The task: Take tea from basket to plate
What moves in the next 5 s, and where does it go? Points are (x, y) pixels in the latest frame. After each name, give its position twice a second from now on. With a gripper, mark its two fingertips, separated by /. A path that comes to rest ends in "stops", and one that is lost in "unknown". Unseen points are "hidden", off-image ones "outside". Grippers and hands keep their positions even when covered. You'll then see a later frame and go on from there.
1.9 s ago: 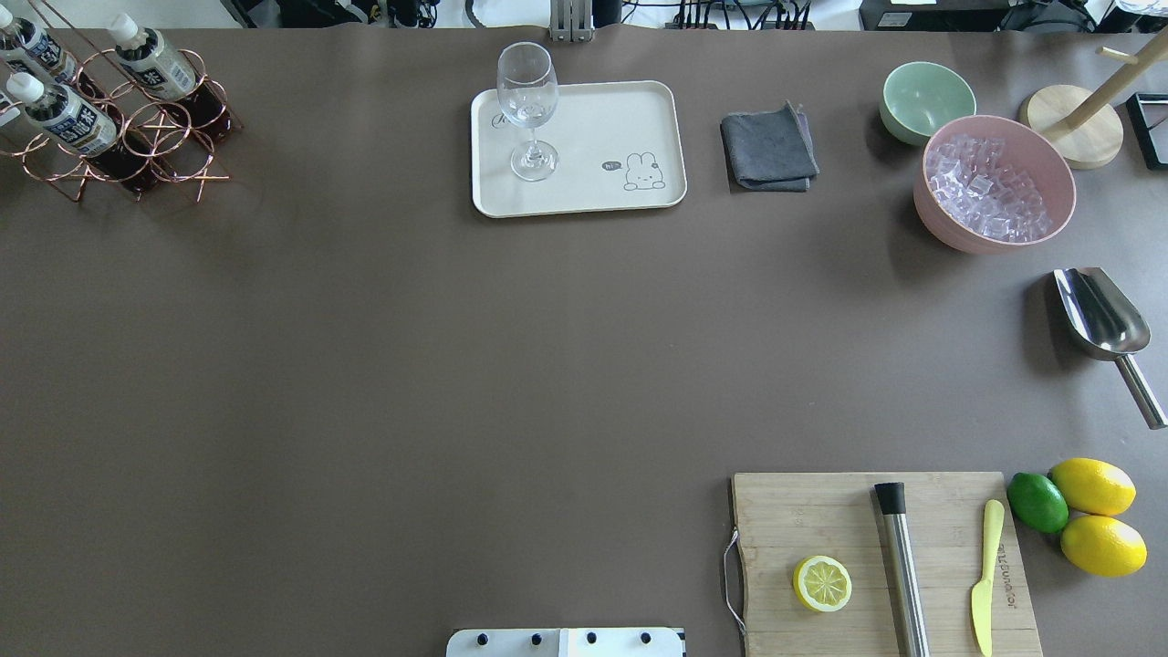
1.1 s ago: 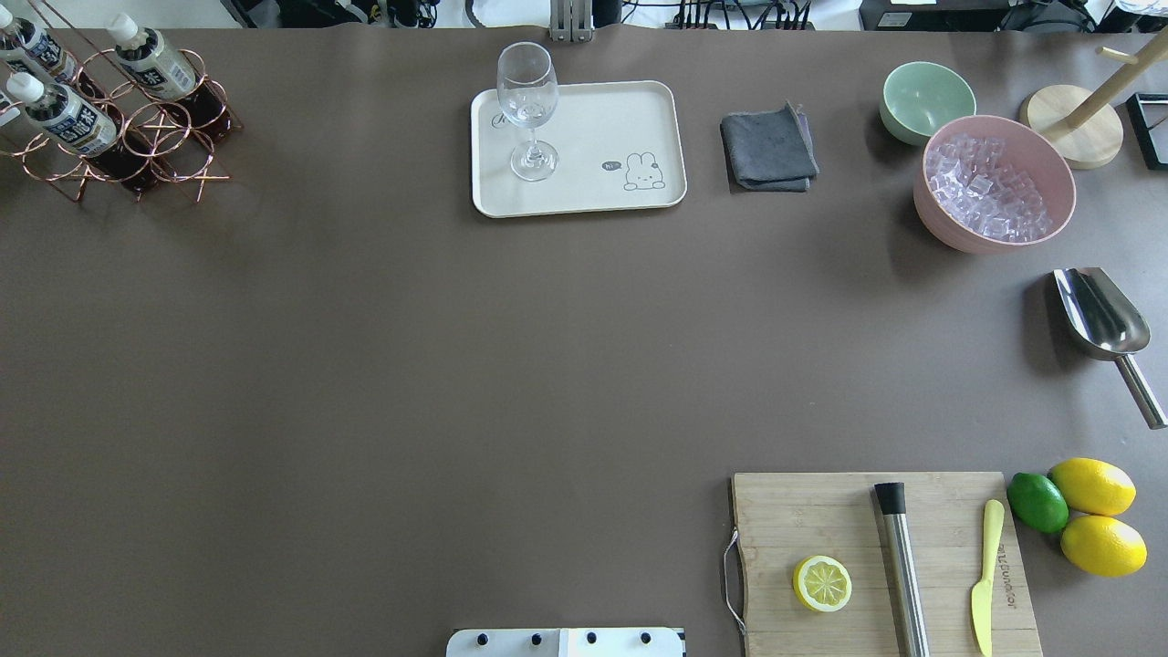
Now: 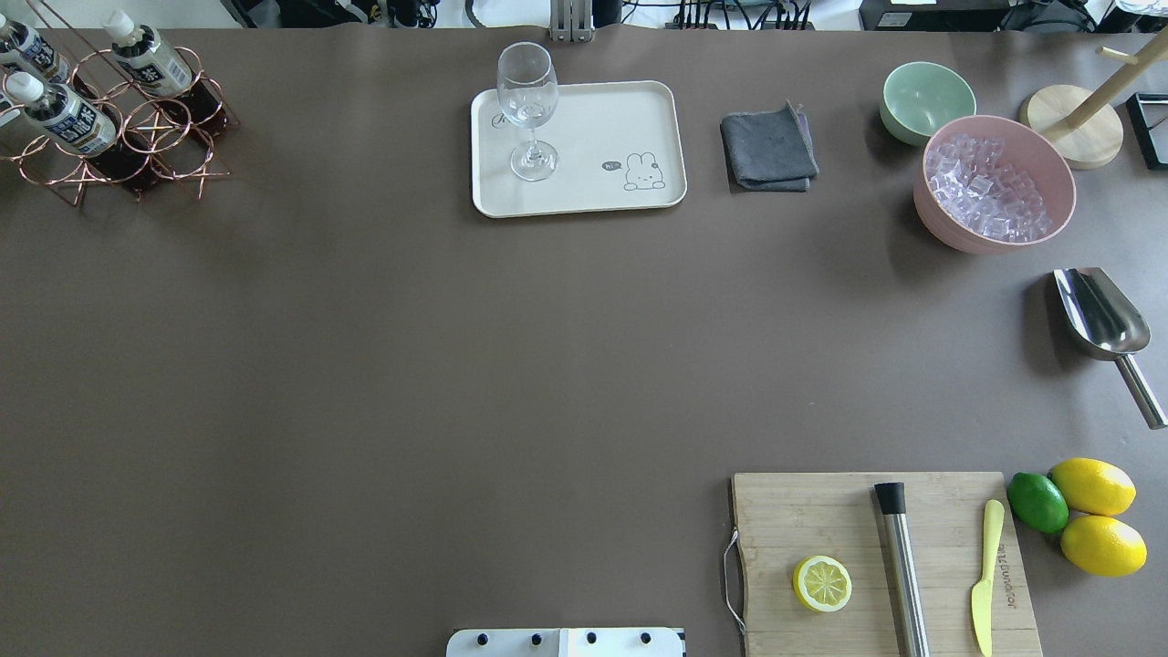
copper wire basket: (111, 110) (94, 107) (88, 84) (77, 115) (93, 139) (107, 141) (101, 130) (97, 120) (172, 144) (327, 236) (334, 242)
tea bottle with white cap: (168, 78) (153, 68) (138, 38) (120, 63) (140, 78) (159, 72) (152, 61) (148, 50) (232, 72) (403, 169) (417, 186)
tea bottle with white cap: (86, 135) (65, 128) (49, 101) (29, 140) (51, 158) (72, 151) (61, 141) (54, 131) (148, 156) (330, 259) (342, 272)
tea bottle with white cap: (46, 69) (19, 67) (5, 55) hidden hidden (5, 150) (4, 150) (4, 147) (68, 141) (238, 209) (243, 204)
robot's left gripper: outside outside outside outside outside outside outside outside outside (194, 77)/(197, 97) (303, 128)/(308, 149)

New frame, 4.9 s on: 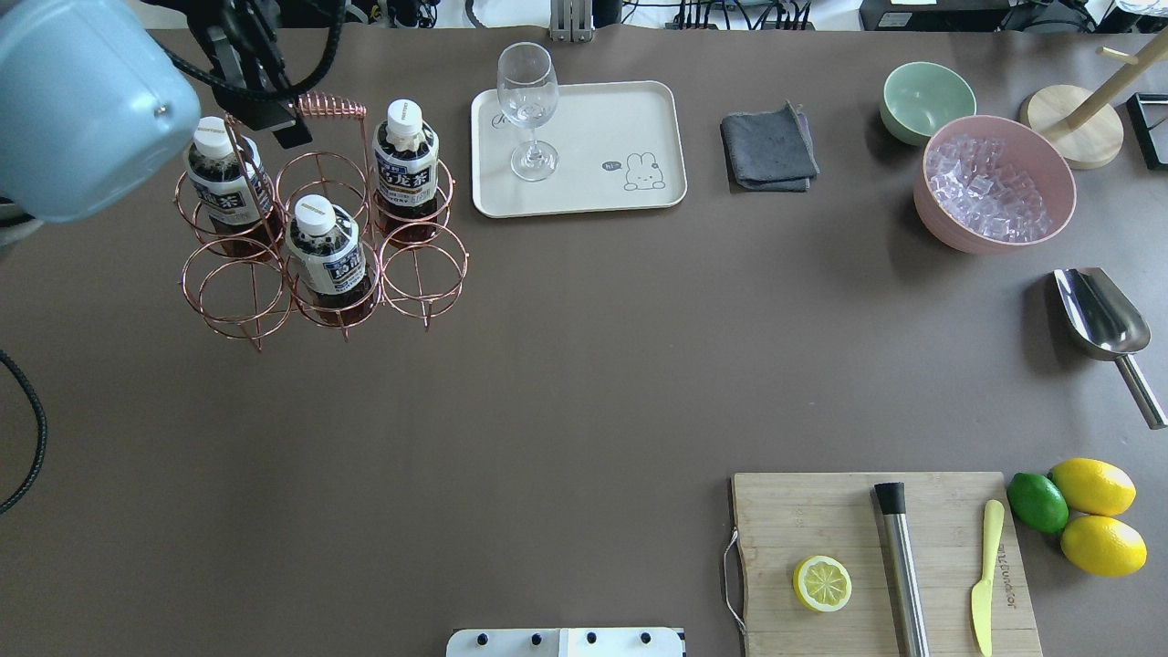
copper wire basket: (323, 230) (407, 320) (425, 308) (534, 417) (502, 325) (567, 455) (539, 373) (544, 489) (541, 432) (538, 418) (535, 452)
tea bottle with white cap: (407, 175) (481, 255) (489, 234) (594, 335) (571, 248) (634, 380) (608, 301) (613, 416) (607, 358) (605, 355) (606, 407)
tea bottle with white cap: (330, 261) (416, 343) (433, 333) (540, 440) (515, 354) (568, 483) (547, 400) (546, 515) (547, 461) (537, 450) (523, 485)
tea bottle with white cap: (232, 190) (319, 299) (333, 277) (442, 398) (414, 296) (475, 424) (453, 341) (454, 451) (453, 405) (449, 386) (443, 403)
robot's left gripper: (291, 118)/(295, 140) (352, 185)/(359, 205) (404, 223)/(413, 244) (452, 270)/(460, 292) (497, 306)/(505, 329) (523, 339)/(530, 363) (525, 341)/(532, 365) (524, 346)/(531, 370) stops
robot's right gripper: outside outside outside outside outside outside (1123, 237)/outside (930, 211)/(1008, 229) (846, 198)/(922, 227) (795, 198)/(869, 238) (772, 210)/(845, 253)

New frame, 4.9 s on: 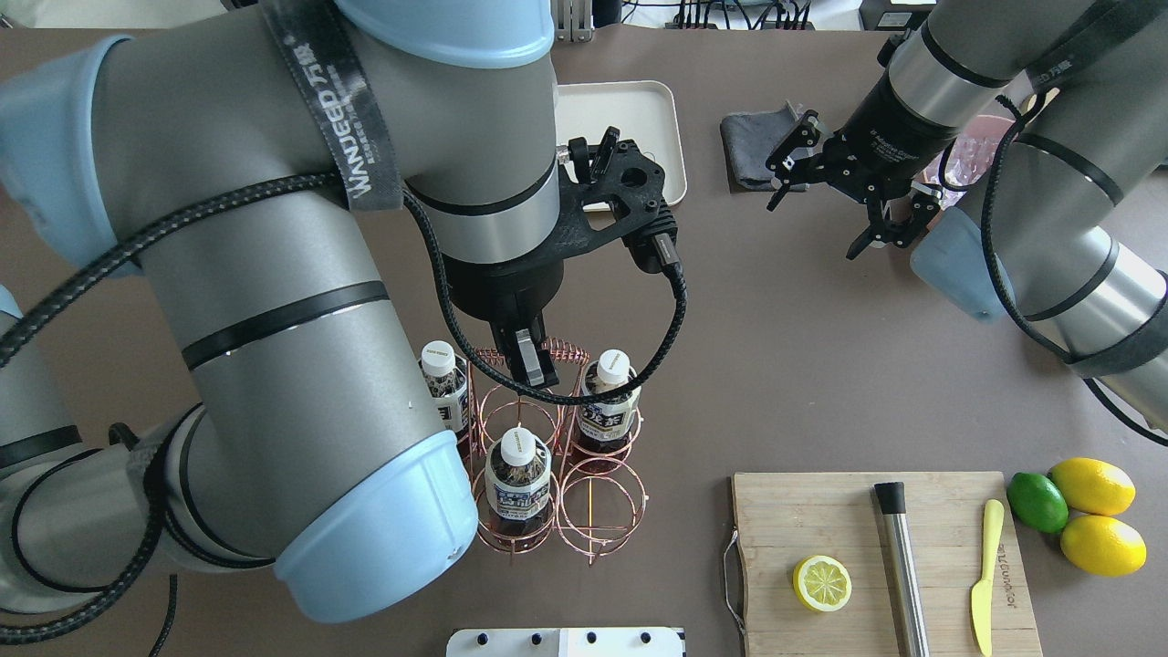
tea bottle with white cap: (606, 407) (607, 406) (606, 407) (605, 407) (604, 407) (604, 405) (606, 385) (618, 313) (628, 197) (671, 123) (694, 108)
robot's right gripper: (774, 210)/(846, 253) (721, 221)/(790, 272) (603, 290)/(672, 345) (576, 321)/(639, 369) (575, 341)/(626, 379) (582, 364)/(611, 386) (589, 340)/(618, 362) (611, 253)/(641, 280) (622, 128)/(650, 158) (668, 62)/(693, 87) (692, 52)/(715, 73)

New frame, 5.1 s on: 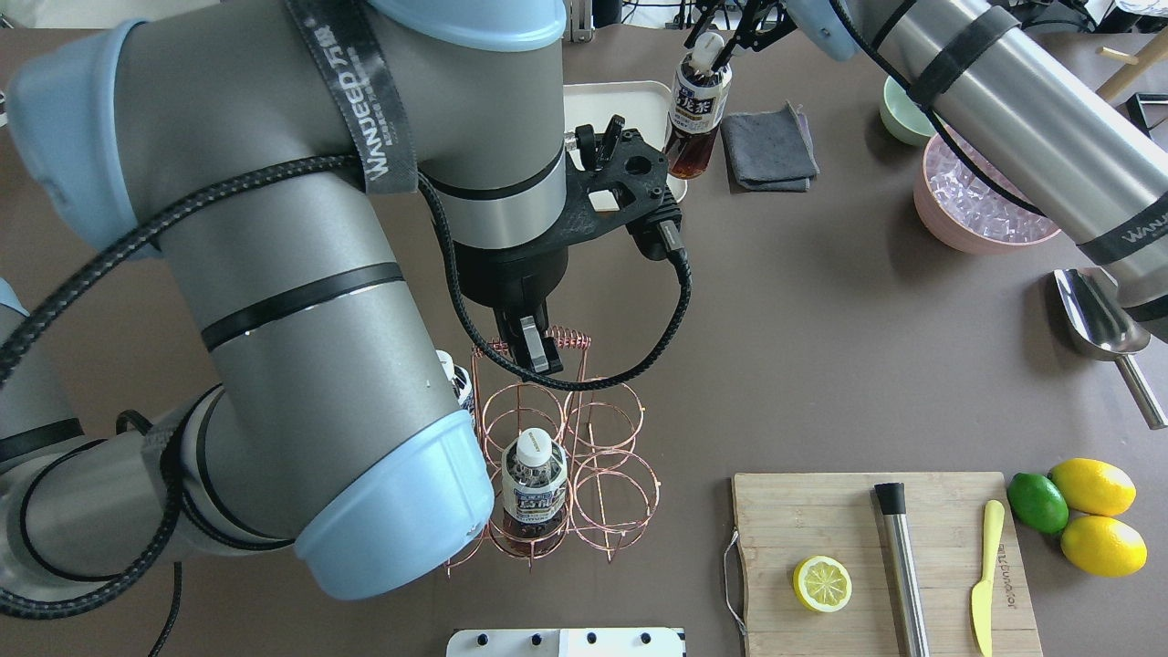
copper wire basket: (538, 453) (578, 359) (528, 356) (445, 298) (334, 237) (237, 209) (165, 180) (96, 156) (73, 159) (66, 123) (67, 128)
tea bottle with white cap: (697, 106) (658, 99) (630, 107) (616, 115) stops
tea bottle with white cap: (535, 485) (586, 390) (536, 387) (456, 329) (340, 270) (228, 241) (142, 207) (59, 178) (39, 178) (37, 143) (35, 145)
tea bottle with white cap: (447, 400) (485, 342) (438, 340) (355, 275) (244, 207) (148, 175) (77, 139) (10, 109) hidden hidden hidden
robot's left gripper: (522, 344)/(530, 367) (518, 318)/(526, 341) (486, 272)/(495, 295) (379, 184)/(387, 207) (219, 117)/(223, 140) (70, 80)/(67, 102) outside outside outside outside outside
robot's right gripper: (689, 49)/(713, 69) (651, 49)/(675, 67) (616, 66)/(640, 82) (608, 66)/(633, 81) (616, 71)/(641, 84) (623, 71)/(648, 84) (607, 60)/(666, 89) (605, 59)/(674, 93) (764, 114)/(838, 142) (986, 212)/(1065, 222) outside

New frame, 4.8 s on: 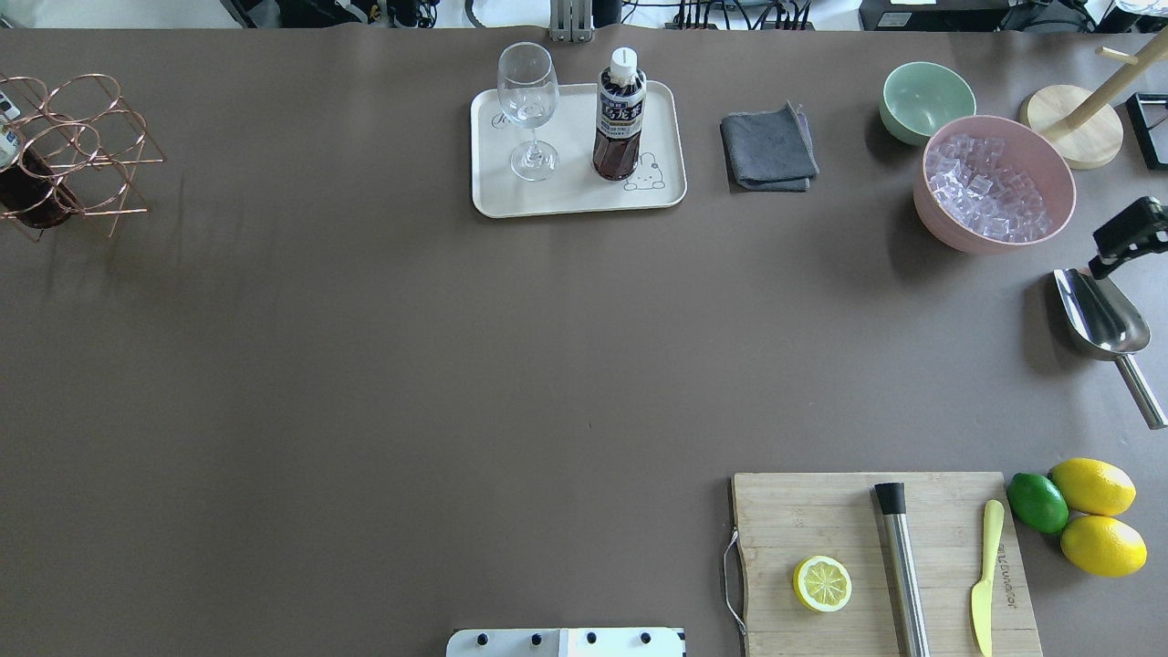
copper wire basket: (44, 150) (102, 95) (96, 120) (127, 97) (138, 91) stops
tea bottle with white cap: (7, 168) (76, 110) (71, 131) (105, 116) (119, 109) (125, 104) stops
tea bottle with white cap: hidden (22, 47) (12, 76) (44, 60) (52, 53) stops
robot's right gripper: (1093, 271)/outside outside outside outside outside outside outside outside outside outside outside

